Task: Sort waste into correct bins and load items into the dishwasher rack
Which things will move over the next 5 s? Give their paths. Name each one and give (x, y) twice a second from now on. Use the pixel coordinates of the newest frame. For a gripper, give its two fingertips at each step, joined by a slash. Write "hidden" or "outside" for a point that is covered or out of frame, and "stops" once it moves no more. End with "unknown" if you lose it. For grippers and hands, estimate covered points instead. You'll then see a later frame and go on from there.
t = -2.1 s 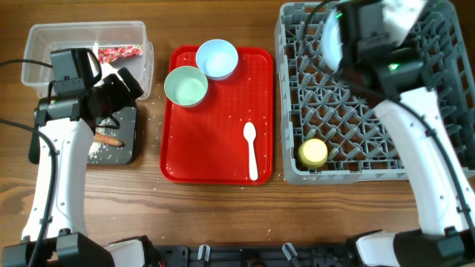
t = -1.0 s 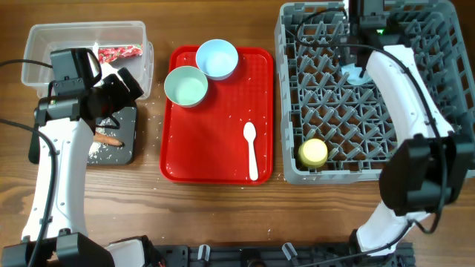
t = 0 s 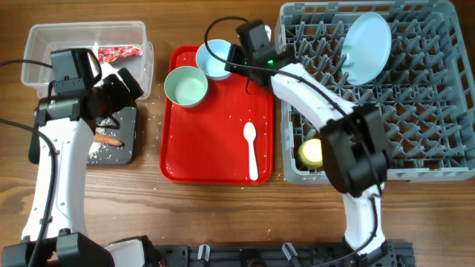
light blue bowl: (217, 59) (223, 69) (246, 30) hidden (324, 21) (318, 24) (316, 25) (316, 25) (315, 29) (306, 47) (301, 59)
robot's right gripper: (230, 57)/(249, 63) (239, 71)/(243, 73) (259, 38)/(259, 38) outside (338, 8)/(338, 8) (328, 11)/(328, 11) (321, 15)/(329, 7) (297, 19)/(306, 9) (271, 6)/outside (299, 6)/(328, 12) (208, 64)/(234, 61)

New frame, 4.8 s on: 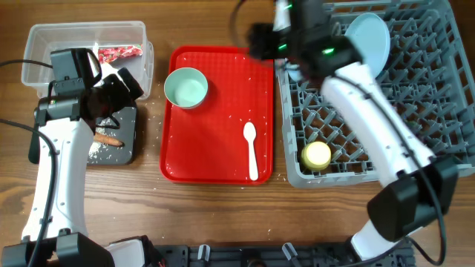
mint green bowl: (186, 88) (186, 88) (190, 94) (233, 76) (315, 55) hidden hidden (340, 74) (338, 75) (333, 79) (333, 77)
robot's right gripper: (243, 38)/(273, 37) (199, 92)/(216, 91) (207, 99)/(207, 99) (246, 65)/(246, 65) (371, 48)/(372, 48) (346, 63)/(346, 63) (353, 66)/(353, 66) (348, 62)/(348, 62) (348, 63)/(348, 63) (338, 65)/(338, 65) (342, 62)/(342, 61)

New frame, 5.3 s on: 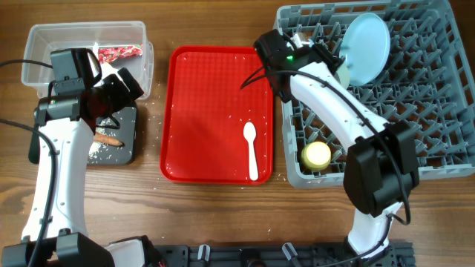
mint green bowl: (332, 75) (312, 90) (308, 96) hidden hidden (307, 99) (307, 99) (307, 99) (307, 99) (307, 99) hidden
white plastic spoon: (251, 151) (251, 151) (251, 151) (251, 151) (251, 151) (251, 151) (253, 151) (256, 151) (261, 153) (259, 145) (266, 104)
robot's right gripper: (339, 62)/(339, 62) (306, 84)/(315, 62) (296, 85)/(310, 58) (260, 104)/(283, 74) (215, 133)/(235, 115) (245, 141)/(266, 134) (252, 149)/(265, 141) (253, 149)/(265, 141) (258, 152)/(262, 150) (257, 148)/(259, 146) (258, 91)/(261, 90)

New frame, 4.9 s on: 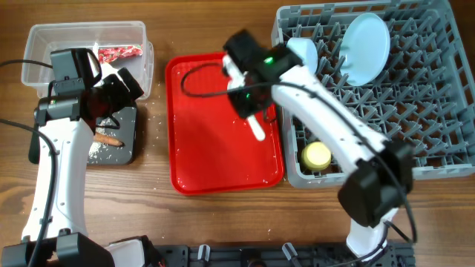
white plastic spoon: (247, 112) (342, 71) (341, 104) (342, 119) stops
robot's left gripper: (106, 106)/(137, 85) (106, 106)/(137, 85) (106, 106)/(137, 85) (106, 106)/(137, 85) (106, 106)/(137, 85) (106, 106)/(137, 85) (106, 106)/(137, 85) (106, 106)/(137, 85) (106, 106)/(137, 85) (106, 106)/(137, 85) (108, 90)/(140, 71)
robot's right gripper: (246, 106)/(248, 105) (342, 65)/(345, 65) (337, 91)/(348, 92) (334, 83)/(359, 83) (384, 82)/(441, 86) (403, 95)/(463, 104) (356, 117)/(399, 121) (344, 133)/(382, 137) (331, 138)/(368, 134) stops

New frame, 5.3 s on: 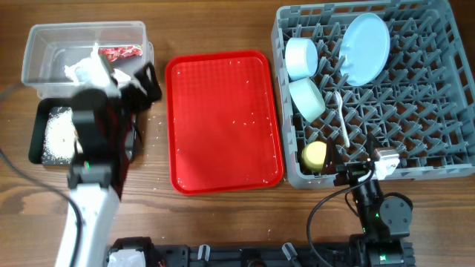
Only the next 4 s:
robot's left gripper: (116, 81)/(150, 68) (125, 137)/(157, 129) (127, 146)/(158, 139) stops

